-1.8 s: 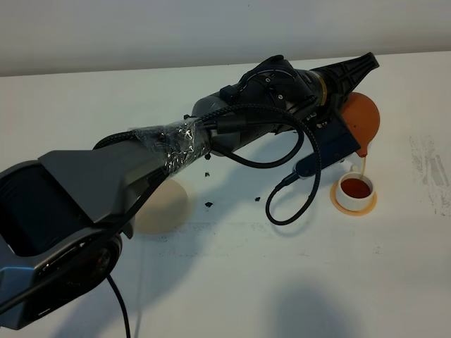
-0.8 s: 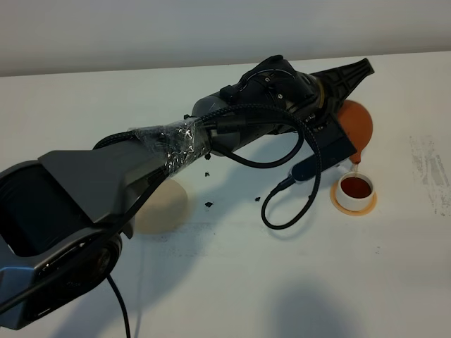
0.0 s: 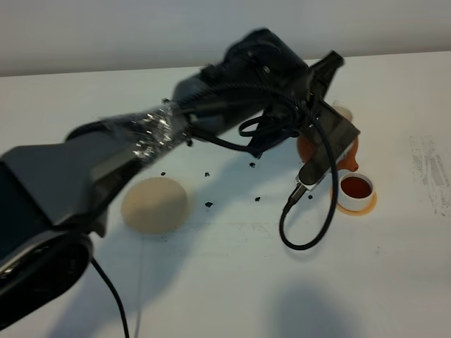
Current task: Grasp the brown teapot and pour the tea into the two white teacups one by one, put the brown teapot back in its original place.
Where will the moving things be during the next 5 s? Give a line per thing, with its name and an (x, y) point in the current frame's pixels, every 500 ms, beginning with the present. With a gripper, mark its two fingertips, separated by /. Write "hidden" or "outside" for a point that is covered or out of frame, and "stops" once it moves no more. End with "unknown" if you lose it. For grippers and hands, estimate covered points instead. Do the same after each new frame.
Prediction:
brown teapot: (327, 146) (289, 174) (290, 193) (298, 157) (306, 120) (313, 84) (311, 79) (303, 80) stops
black robot gripper: (297, 128)/(301, 132) (257, 159)/(256, 167) (259, 181)/(258, 189) (268, 145)/(266, 153) (276, 110)/(275, 117) (284, 74)/(283, 82) (284, 65)/(283, 72) (279, 61)/(278, 68) (281, 60)/(281, 66) (287, 57)/(289, 62) (288, 56)/(291, 60)

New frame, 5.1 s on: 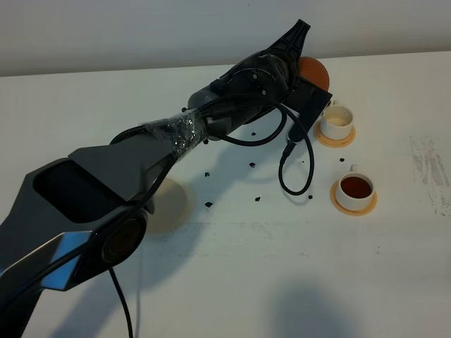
brown teapot: (304, 80) (311, 76) (315, 77) (323, 75) (326, 73) (324, 71) (324, 70) (324, 69) stops
black robot gripper: (288, 56)/(291, 60) (295, 52)/(300, 54) (300, 52)/(306, 53) (307, 50)/(313, 50) (311, 46)/(317, 46) (310, 45)/(317, 45) (310, 44)/(316, 43) (310, 43)/(317, 42) (310, 42)/(317, 41) stops

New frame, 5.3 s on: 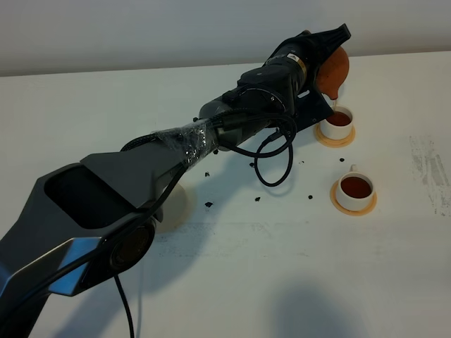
brown teapot: (326, 66) (327, 66) (328, 68) (303, 62) (282, 94) (273, 117) (274, 130) (273, 128) (257, 110) (233, 92) (206, 98)
black robot gripper: (312, 40)/(319, 38) (314, 40)/(321, 38) (312, 43)/(319, 42) (282, 44)/(285, 48) (256, 85)/(257, 92) (244, 116)/(246, 124) (246, 135)/(250, 142) (244, 136)/(249, 142) (228, 121)/(234, 127) (205, 105)/(212, 112) (179, 116)/(186, 122)

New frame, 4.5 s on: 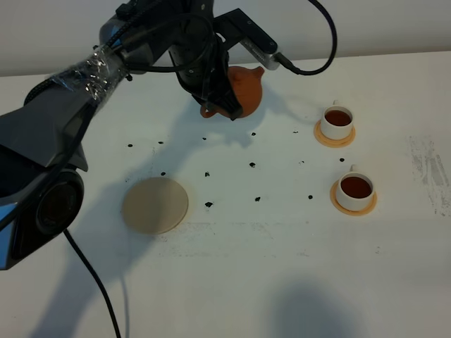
brown teapot: (234, 92) (208, 98) (177, 120) (155, 161) (144, 183) (138, 186) (139, 192) (142, 196) stops
black robot gripper: (206, 105)/(213, 111) (180, 115)/(187, 121) (151, 142)/(159, 147) (130, 185)/(138, 190) (120, 207)/(128, 212) (114, 210)/(122, 215) (115, 215)/(124, 220) (118, 220)/(126, 225) (114, 218)/(129, 225) (101, 205)/(121, 214) (42, 182)/(64, 185)

